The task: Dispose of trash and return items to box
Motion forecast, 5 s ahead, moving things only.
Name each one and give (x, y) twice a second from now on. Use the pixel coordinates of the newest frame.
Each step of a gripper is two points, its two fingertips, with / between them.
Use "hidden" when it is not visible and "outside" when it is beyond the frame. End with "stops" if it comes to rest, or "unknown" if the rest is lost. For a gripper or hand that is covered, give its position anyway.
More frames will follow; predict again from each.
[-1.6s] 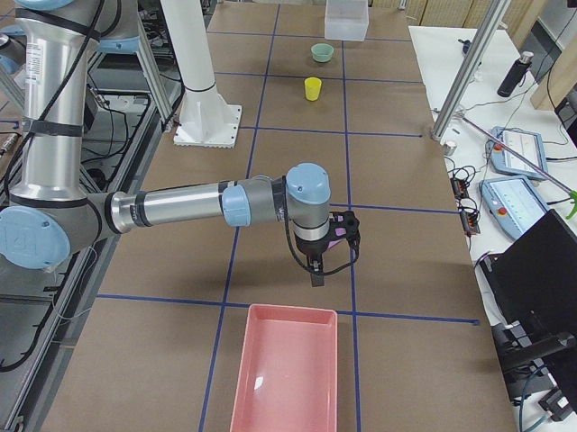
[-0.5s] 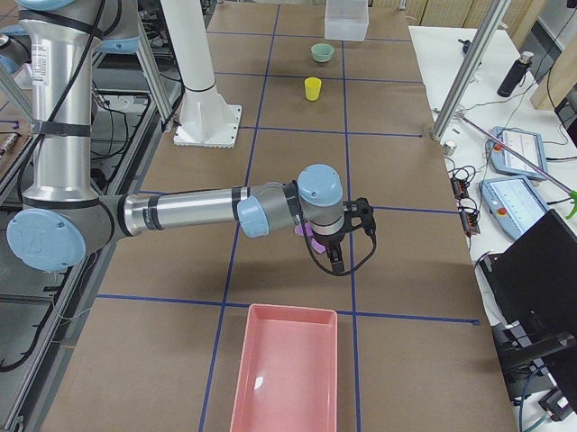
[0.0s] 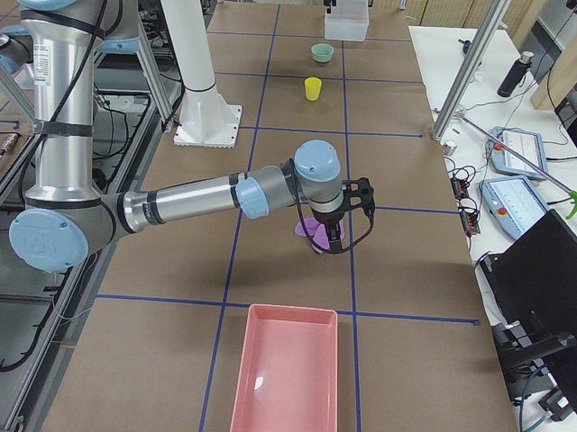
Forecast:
pale green bowl: (322, 52) (322, 53) (322, 53) (322, 54) (331, 36) (341, 17) (349, 3) (349, 11) (347, 20) stops
robot's left gripper: (332, 6)/(327, 14) (328, 32)/(324, 39) (327, 44)/(324, 48) (324, 48)/(324, 48) (331, 31)/(331, 31) (345, 4)/(345, 5) outside (349, 6)/(349, 7) (346, 14)/(346, 15) (352, 2)/(349, 11) outside/(351, 4)
robot's right gripper: (332, 217)/(337, 247) (327, 206)/(331, 233) stops

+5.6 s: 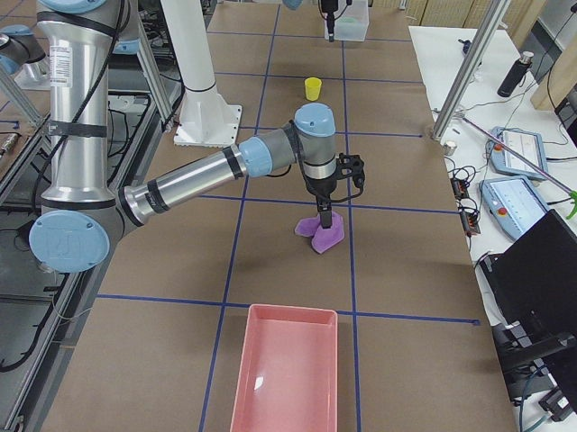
yellow cup: (312, 88) (312, 88) (312, 87) (318, 77) (323, 67) (332, 51) (342, 32) (353, 12) (354, 9) (351, 15) (350, 18)
robot's left gripper: (330, 38)/(329, 44) (317, 65)/(316, 73) (312, 76)/(312, 84) (311, 82)/(310, 86) (317, 72)/(317, 72) (335, 33)/(335, 34) outside outside (354, 5)/(354, 5) (349, 7)/(348, 9) (353, 2)/(349, 9)
robot's right gripper: (323, 202)/(326, 227) (324, 195)/(326, 219) (323, 195)/(326, 218) (323, 195)/(326, 218) (323, 195)/(326, 218) (324, 191)/(326, 214) (328, 171)/(329, 191) (326, 163)/(326, 182) stops

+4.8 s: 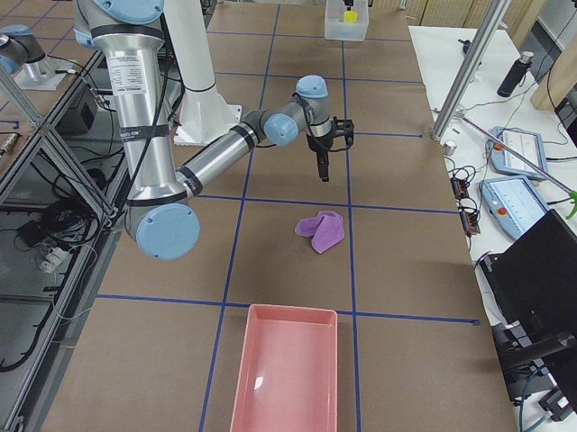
purple cloth: (321, 231) (321, 231) (321, 231) (321, 231) (321, 231) (321, 231) (321, 231) (323, 233) (330, 237) (336, 242) (314, 285)
robot's left gripper: (349, 6)/(347, 10) outside/(350, 1) outside outside outside outside outside outside outside outside outside
robot's right gripper: (325, 163)/(326, 181) (324, 164)/(327, 183) (321, 174)/(326, 193) (324, 195)/(331, 215) (331, 216)/(335, 230) (333, 213)/(335, 222) (327, 209)/(330, 226) (325, 215)/(326, 226) (328, 213)/(329, 214) (338, 225)/(339, 226) (335, 261)/(335, 262)

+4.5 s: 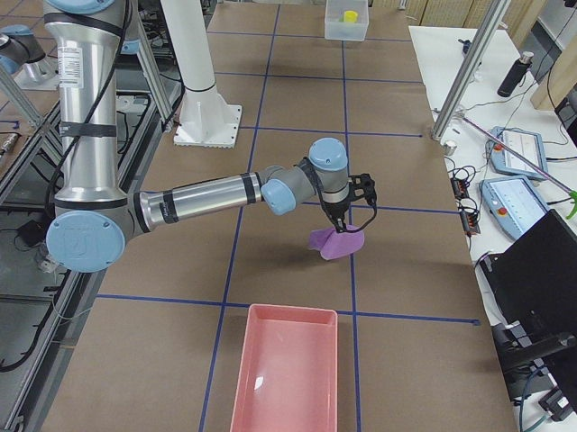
purple cloth: (336, 242) (312, 289) (288, 335) (278, 358) (281, 359) (284, 360) stops
robot's right gripper: (339, 227)/(339, 228) (333, 265)/(334, 266) (289, 321)/(290, 322) (286, 354)/(286, 355) (290, 343)/(290, 346) (311, 301)/(316, 331) (308, 282)/(310, 316) (298, 279)/(298, 313) (298, 272)/(299, 306) stops

